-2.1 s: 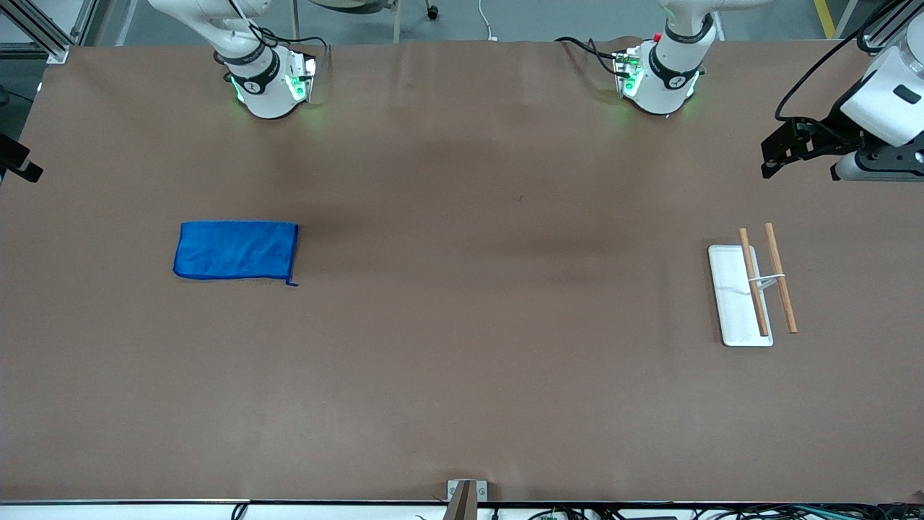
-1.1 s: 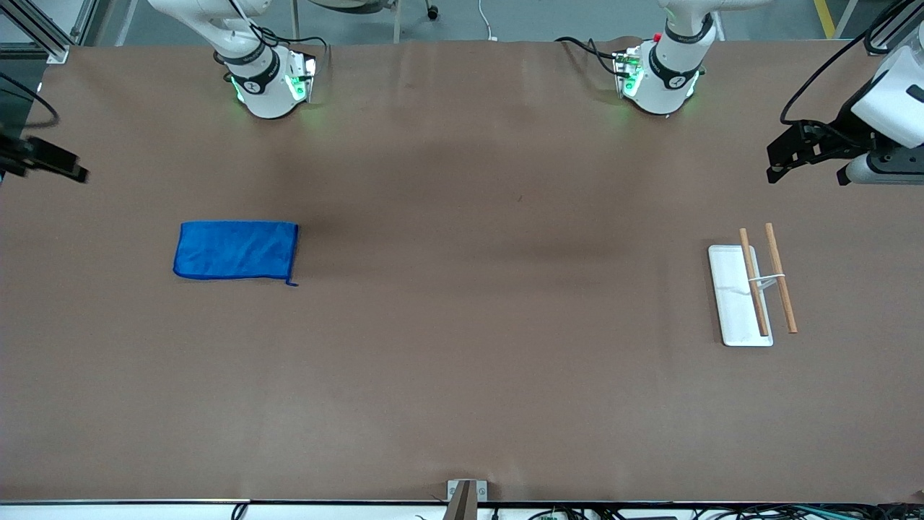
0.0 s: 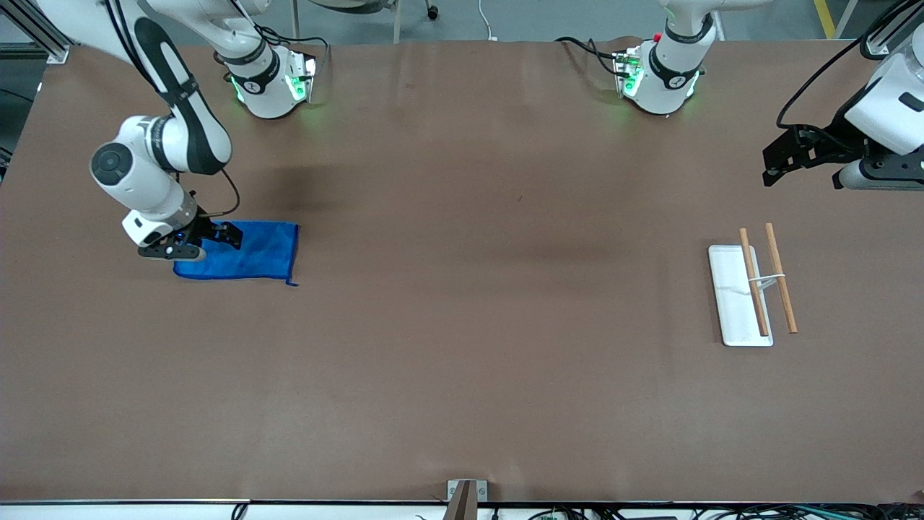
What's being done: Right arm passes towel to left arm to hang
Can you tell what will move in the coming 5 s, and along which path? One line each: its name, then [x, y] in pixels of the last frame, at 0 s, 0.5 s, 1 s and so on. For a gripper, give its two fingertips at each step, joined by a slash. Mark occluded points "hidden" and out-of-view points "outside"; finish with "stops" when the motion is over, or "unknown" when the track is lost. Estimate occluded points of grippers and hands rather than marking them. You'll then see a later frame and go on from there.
blue towel: [235, 250] [235, 250] [235, 250] [235, 252] [234, 255] [293, 266] [400, 268] [485, 246] [532, 213] stops
robot's left gripper: [767, 182]/[831, 184] [766, 181]/[829, 184] [765, 181]/[828, 184] [764, 181]/[828, 184] [764, 180]/[828, 183] [763, 175]/[825, 178] [735, 165]/[787, 173] [719, 162]/[754, 178] [696, 199]/[699, 223] [641, 229]/[620, 237] [599, 237]/[578, 236]
robot's right gripper: [199, 245]/[236, 246] [210, 253]/[243, 253] [222, 255]/[234, 255] [226, 251]/[228, 251] [209, 248]/[211, 248] [273, 262]/[274, 262] [404, 271]/[405, 270] [500, 235]/[501, 235] [527, 207]/[528, 207] stops

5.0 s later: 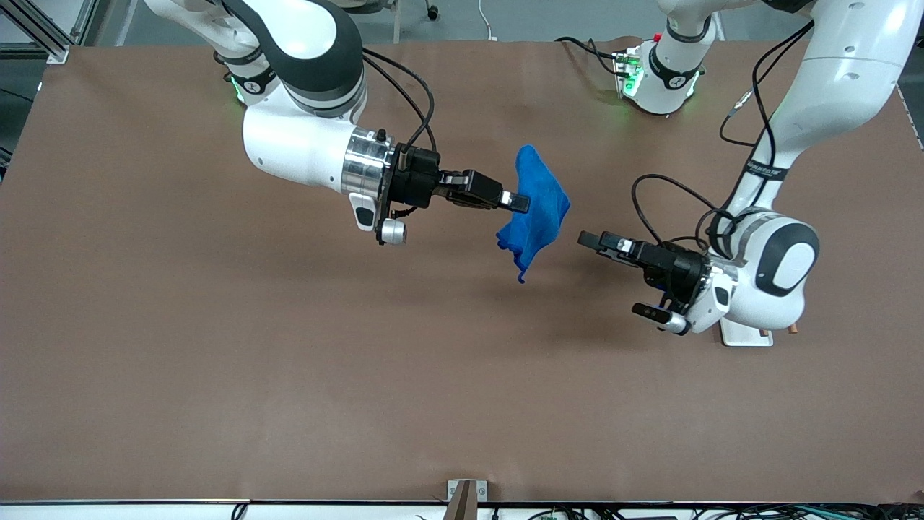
blue towel: [534, 211] [534, 211] [536, 212] [540, 213] [546, 218] [556, 225] [640, 261] [631, 266] [685, 273] [720, 295] [754, 294]
robot's left gripper: [601, 237]/[580, 236] [561, 231]/[540, 230] [560, 233]/[543, 232] [570, 231]/[557, 230] [562, 229]/[562, 229] [586, 232]/[586, 232] [619, 236]/[619, 236] [659, 243]/[658, 243] [691, 257]/[692, 256] [760, 274]/[761, 274] [794, 274]/[794, 274]
robot's right gripper: [529, 206]/[530, 206] [529, 206]/[530, 206] [529, 206]/[530, 205] [529, 206]/[530, 205] [529, 206]/[530, 206] [523, 211]/[529, 209] [424, 268]/[441, 267] [271, 282]/[305, 282] [117, 254]/[161, 262] [17, 173]/[69, 188] outside/[29, 166]

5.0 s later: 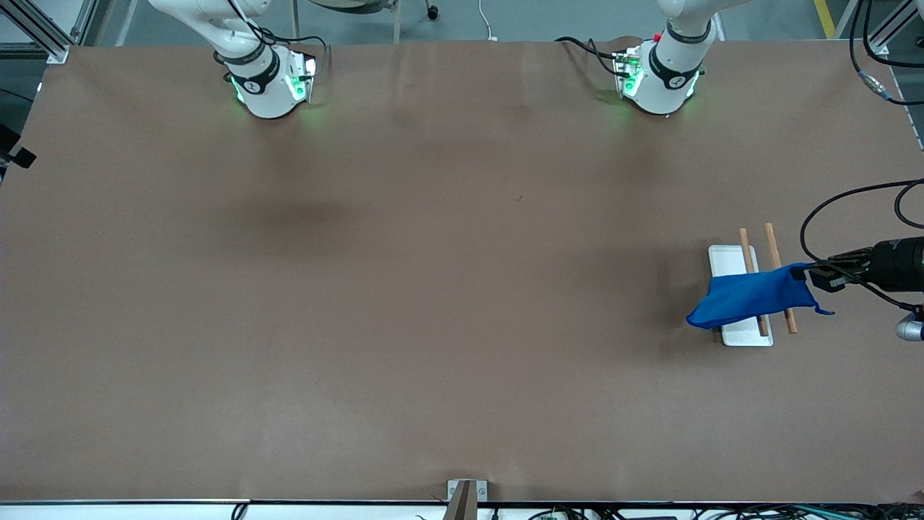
blue towel: [754, 295] [755, 289] [728, 282] [746, 274] [760, 277] [777, 279] [783, 282] [780, 282] [763, 282] [752, 282] [752, 282]
robot's left gripper: [793, 274]/[793, 274] [788, 269]/[788, 269] [765, 262]/[765, 261] [793, 255]/[793, 254] [818, 259]/[818, 258] [842, 267]/[842, 266] [854, 271]/[854, 271] [855, 272]/[856, 271] [855, 274]/[861, 270] [865, 283]/[897, 267] [891, 289]/outside
robot's right gripper: outside/[30, 165] outside/[30, 183] outside/[44, 183] outside/[43, 184] outside/[43, 184] outside/[42, 184] outside/[38, 184] outside/[39, 184] outside/[39, 184] outside/[38, 184] outside/[32, 190]

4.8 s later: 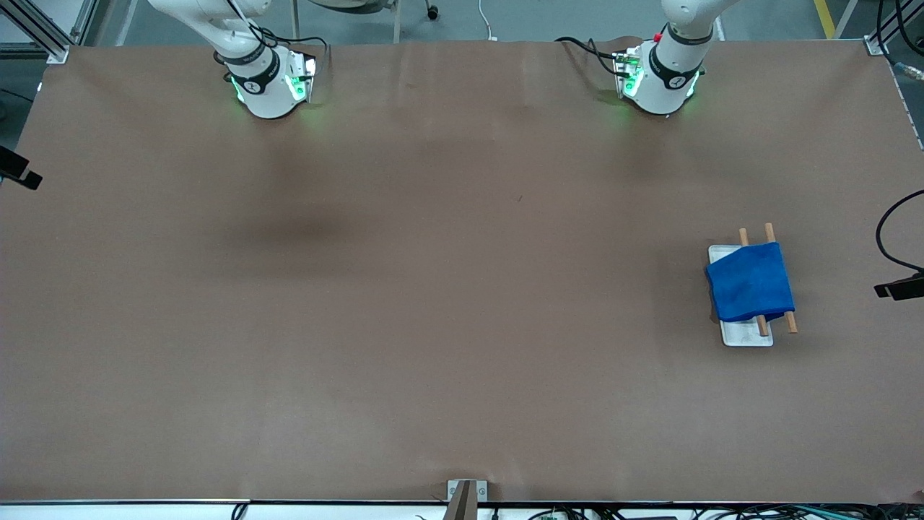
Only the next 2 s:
robot's left gripper: [879, 292]/[920, 277] [875, 263]/outside [834, 209]/[901, 210] [814, 178]/[884, 178] [791, 161]/[856, 162]

